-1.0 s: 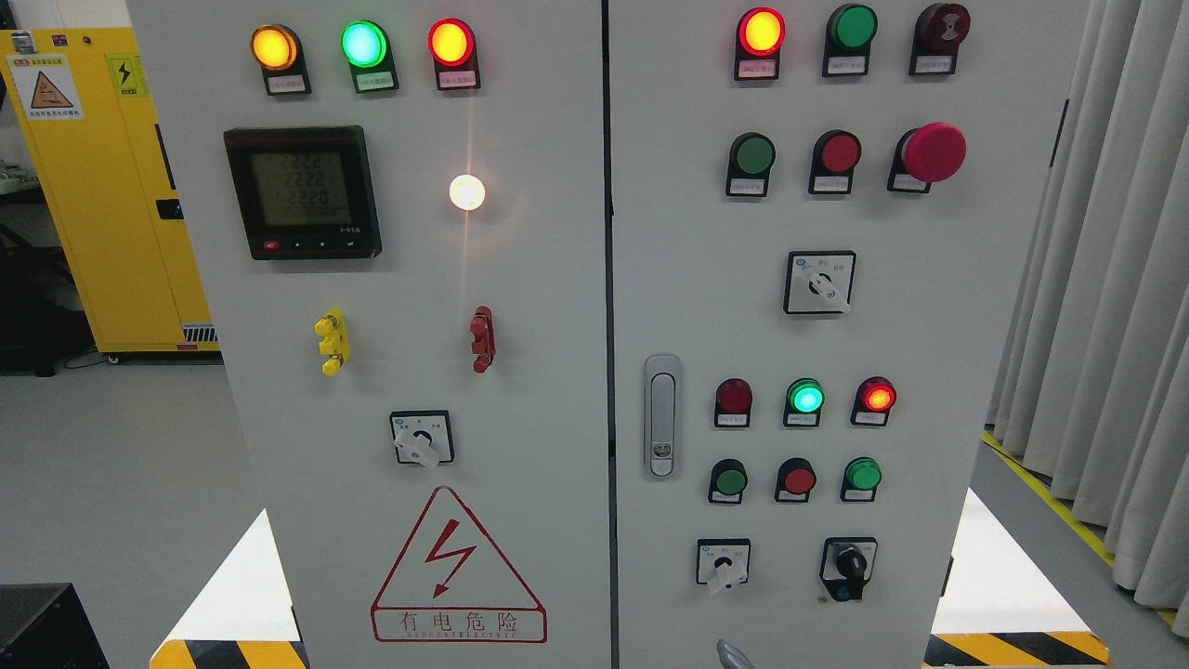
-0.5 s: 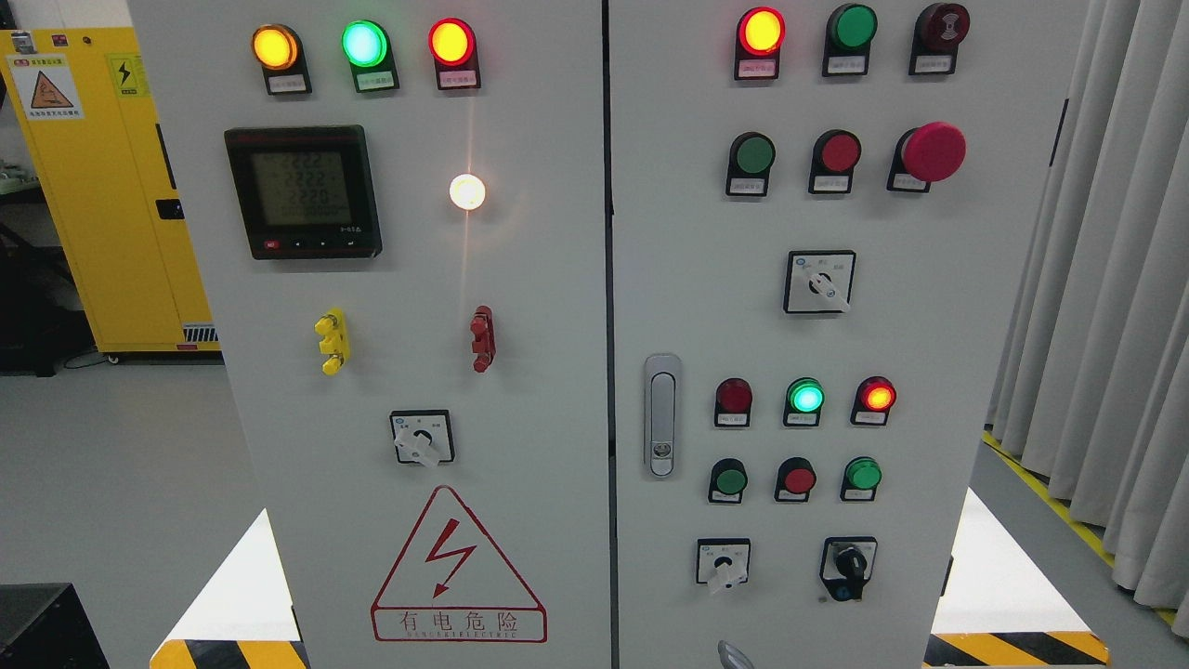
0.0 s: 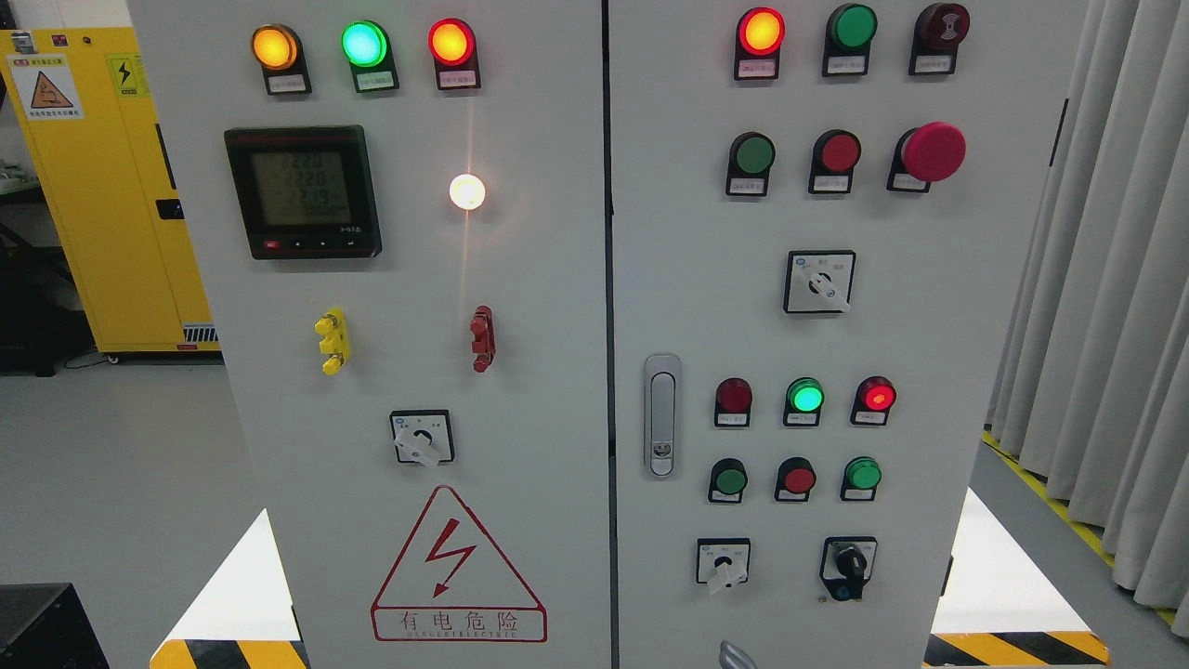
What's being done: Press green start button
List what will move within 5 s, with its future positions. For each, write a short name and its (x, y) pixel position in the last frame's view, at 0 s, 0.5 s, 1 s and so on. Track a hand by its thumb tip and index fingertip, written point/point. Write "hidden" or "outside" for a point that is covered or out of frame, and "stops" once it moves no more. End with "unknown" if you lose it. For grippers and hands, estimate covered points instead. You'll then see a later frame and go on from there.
robot hand: (717, 667)/(725, 645) (717, 667)/(723, 637) (738, 635)/(744, 562) (757, 603)/(761, 506) (768, 577)/(770, 485) (763, 575)/(764, 484) (753, 576)/(751, 485) (746, 575)/(741, 484) (741, 572)/(736, 482) stops

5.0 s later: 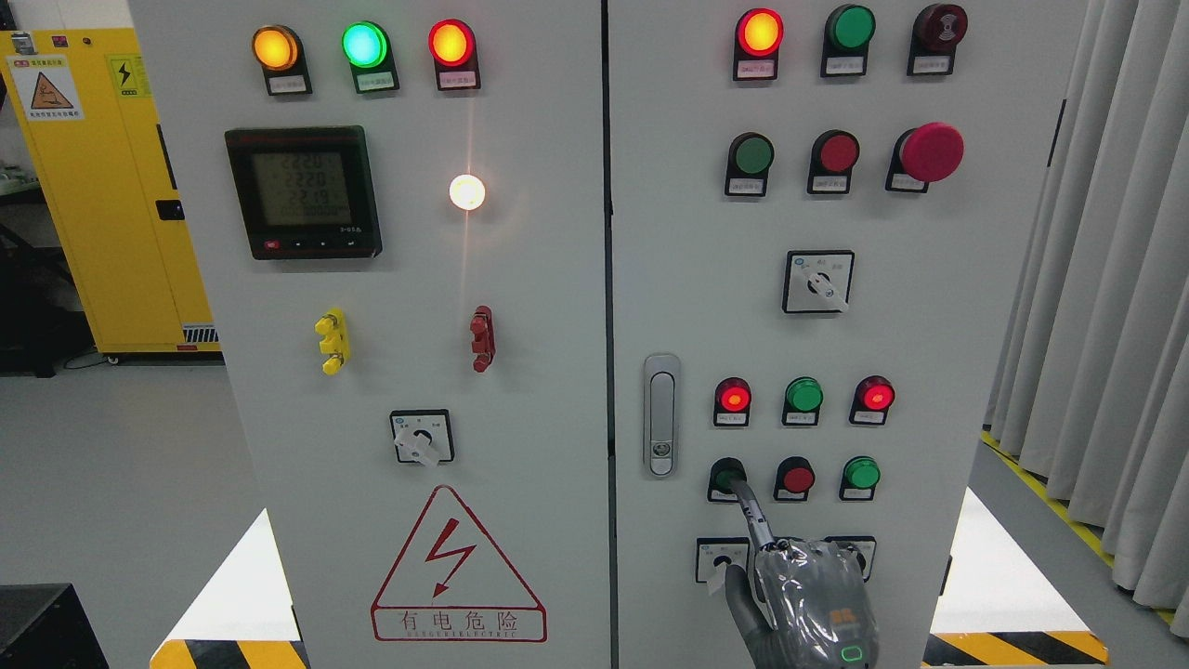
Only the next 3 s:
robot hand: (734, 569)/(734, 481) (732, 567)/(732, 479) (734, 576)/(734, 487) (728, 576)/(732, 485) (704, 576)/(732, 478) (700, 630)/(743, 518) (695, 667)/(739, 543)

